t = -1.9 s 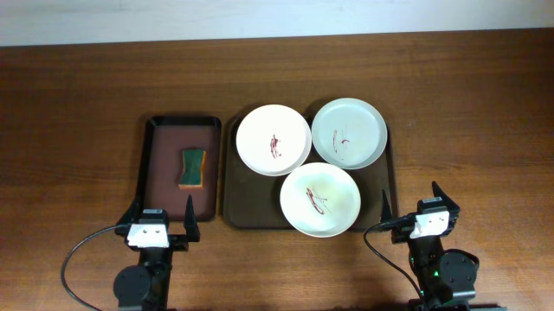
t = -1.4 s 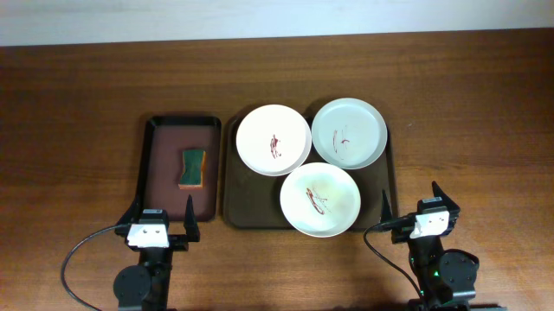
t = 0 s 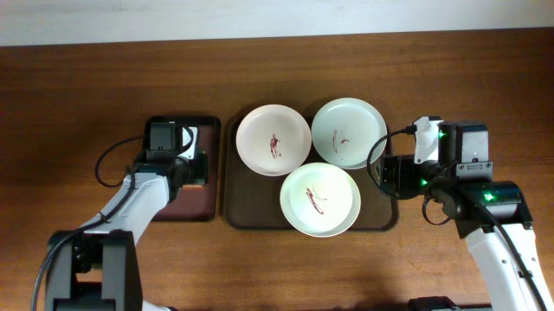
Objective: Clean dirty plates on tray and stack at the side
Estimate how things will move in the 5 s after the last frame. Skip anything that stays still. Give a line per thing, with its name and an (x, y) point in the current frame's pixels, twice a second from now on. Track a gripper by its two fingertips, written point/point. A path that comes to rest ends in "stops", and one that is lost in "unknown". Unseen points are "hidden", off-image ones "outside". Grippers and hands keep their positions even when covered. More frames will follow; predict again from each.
green and orange sponge: (192, 168) (194, 150) (179, 117) (191, 151) (224, 159) (291, 178) (309, 183) (287, 175) (257, 175) (200, 176) (201, 179)
cream plate: (320, 200) (320, 200) (316, 201) (315, 198) (315, 198) (315, 198) (315, 194) (314, 192) (318, 189) (330, 180) (332, 167)
pale pink plate: (274, 140) (274, 140) (274, 140) (271, 137) (271, 137) (271, 137) (268, 135) stops
robot's left gripper: (186, 164)/(206, 165) (191, 157)/(191, 157) (175, 121)/(175, 121) (186, 143)/(186, 143) (214, 178)/(214, 178) (312, 178)/(312, 178) (310, 193)/(310, 193) (314, 187)/(314, 187) (236, 158)/(236, 158) (200, 171)/(200, 171) (201, 174)/(201, 174)
robot's right gripper: (377, 166)/(421, 163) (365, 179)/(389, 179) (350, 196)/(351, 196) (351, 194)/(351, 194) (351, 194)/(351, 194) (351, 194)/(351, 194) (350, 194)/(351, 194) (351, 194)/(351, 194) (350, 195)/(352, 195) (373, 172)/(373, 172) (341, 146)/(341, 146)

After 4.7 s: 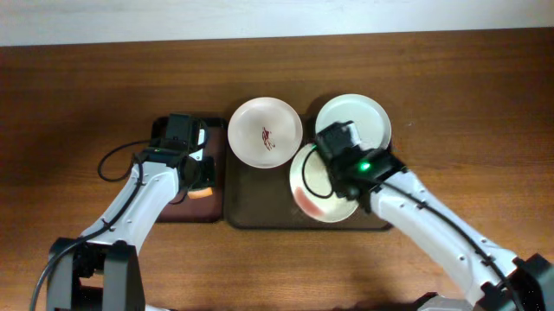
green and orange sponge: (201, 180) (201, 179) (201, 179) (201, 179) (201, 179) (222, 169) (293, 182) (290, 180) (234, 165) (202, 173) (197, 175)
cream plate: (327, 181) (336, 158) (409, 142) (453, 145) stops
pale pink plate: (265, 132) (265, 132) (265, 132) (265, 132) (265, 132) (279, 165) (283, 174) stops
robot's left gripper: (201, 175)/(201, 175) (201, 174)/(201, 174) (201, 174)/(201, 174) (201, 174)/(201, 174) (201, 173)/(201, 173) (203, 172)/(203, 172) (291, 176)/(291, 176) (290, 178)/(290, 178) (251, 153)/(251, 153) (184, 168)/(208, 170) (183, 181)/(211, 183)
robot's right gripper: (360, 168)/(360, 168) (344, 144)/(344, 144) (483, 158)/(484, 158) (381, 131)/(397, 137) (295, 144)/(313, 144) (319, 174)/(319, 174) stops

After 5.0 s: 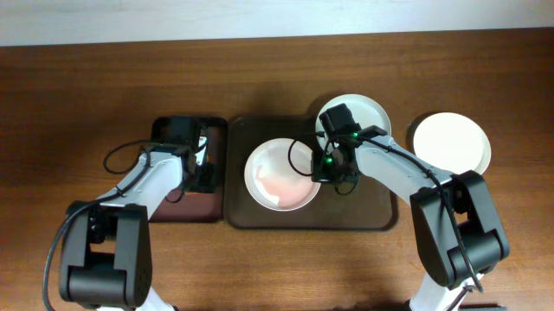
green and orange sponge: (197, 175) (197, 176) (197, 176) (197, 176) (197, 176) (197, 176) (197, 176) (197, 176) (198, 176) (192, 155) (182, 120)
pale pink plate: (282, 175) (296, 173) (292, 149) (385, 124) (454, 147) stops
pale blue plate: (353, 130) (353, 130) (353, 130) (353, 130) (353, 130) (353, 130) (348, 133) (329, 148) (303, 169) (298, 173) (298, 172)
robot's left gripper: (183, 181)/(211, 183) (179, 177)/(218, 180) (180, 176)/(218, 179) (180, 176)/(219, 179) (180, 176)/(219, 179) (180, 177)/(219, 179) (180, 177)/(219, 179) (181, 171)/(219, 174) (199, 174)/(206, 174) (190, 137)/(190, 137) (175, 115)/(175, 115)
robot's right gripper: (320, 177)/(320, 177) (331, 167)/(331, 167) (324, 142)/(324, 142) (420, 130)/(420, 130) (478, 133)/(493, 151) (379, 89)/(405, 86) (372, 120)/(382, 118) (338, 155)/(338, 155) (334, 168)/(334, 168) stops

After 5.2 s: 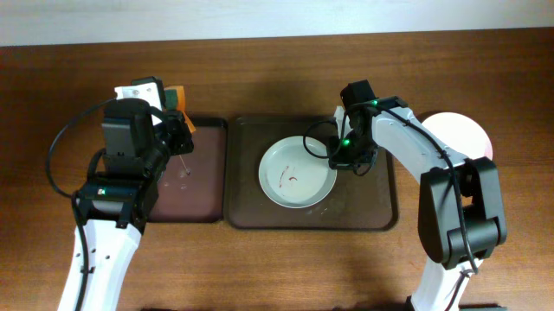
green and orange sponge: (178, 108) (184, 119) (210, 158) (274, 170) (291, 177) (273, 166) (264, 166) (207, 168) (203, 173) (203, 175) (203, 178)
pale blue plate: (298, 172) (298, 171) (297, 172) (290, 175) (291, 175) (290, 175) (289, 175) (289, 175) (289, 175) (298, 166) (314, 149)
robot's left gripper: (175, 115)/(175, 115) (180, 121)/(180, 121) (195, 156)/(195, 156) (278, 167)/(278, 167) (293, 175)/(293, 175) (270, 163)/(270, 163) (262, 167)/(262, 167) (203, 159)/(203, 159) (202, 165)/(214, 168) (205, 180)/(205, 180) (184, 162)/(223, 167)
robot's right gripper: (333, 167)/(333, 167) (333, 166)/(333, 166) (333, 166)/(333, 166) (325, 172)/(325, 172) (325, 172)/(325, 172) (325, 172)/(325, 172) (325, 172)/(325, 172) (325, 172)/(325, 172) (325, 172)/(325, 172) (325, 173)/(326, 173) (354, 136)/(355, 136)

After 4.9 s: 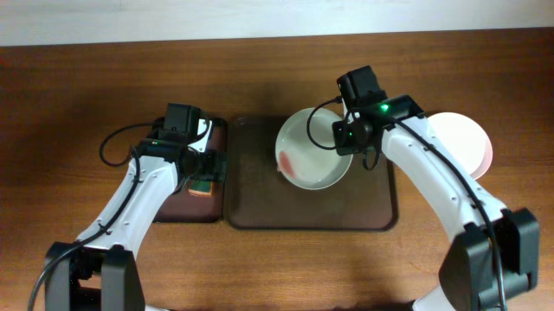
green and orange sponge: (203, 178) (203, 178) (203, 178) (204, 176) (201, 132) (199, 112) (203, 131) (257, 152) (241, 156) (203, 156) (204, 175)
pale blue plate: (314, 149) (309, 149) (302, 153) (296, 169) (294, 172) (293, 173) (293, 173) (293, 173) (292, 173) (292, 173) (296, 167)
robot's left gripper: (183, 162)/(223, 167) (184, 162)/(224, 167) (190, 162)/(220, 166) (207, 176)/(207, 176) (208, 136)/(208, 136) (197, 120)/(197, 120) (196, 126)/(196, 126) (241, 152)/(241, 152) (273, 183)/(273, 183) (202, 154)/(202, 154) (200, 172)/(207, 173)
robot's right gripper: (351, 140)/(351, 140) (337, 128)/(337, 128) (337, 158)/(337, 158) (333, 170)/(334, 170) (331, 175)/(331, 175) (330, 175)/(331, 175) (330, 175)/(331, 175) (330, 175)/(331, 175) (330, 175)/(330, 175) (328, 174)/(331, 174) (332, 166)/(332, 166)

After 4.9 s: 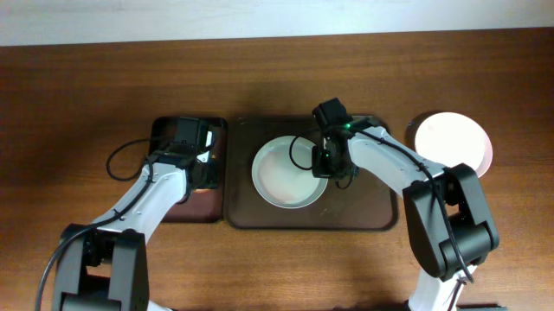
pale blue plate: (290, 172) (322, 149) (317, 132) (362, 137) (408, 142) (454, 147) stops
robot's left gripper: (203, 174)/(203, 174) (190, 172)/(217, 174) (190, 172)/(217, 174) (190, 172)/(217, 174) (190, 173)/(217, 175) (173, 179)/(213, 172) (144, 203)/(192, 200) (142, 204)/(191, 202) (142, 205)/(191, 202) (142, 205)/(191, 202) (146, 209)/(192, 207)
robot's right gripper: (327, 172)/(327, 172) (354, 133)/(355, 133) (343, 123)/(343, 123) (458, 141)/(458, 141) (483, 148)/(498, 161) (369, 150)/(408, 153) (398, 188)/(447, 185) (403, 181)/(455, 176) (381, 188)/(427, 178) (377, 193)/(423, 183) (378, 193)/(423, 183)

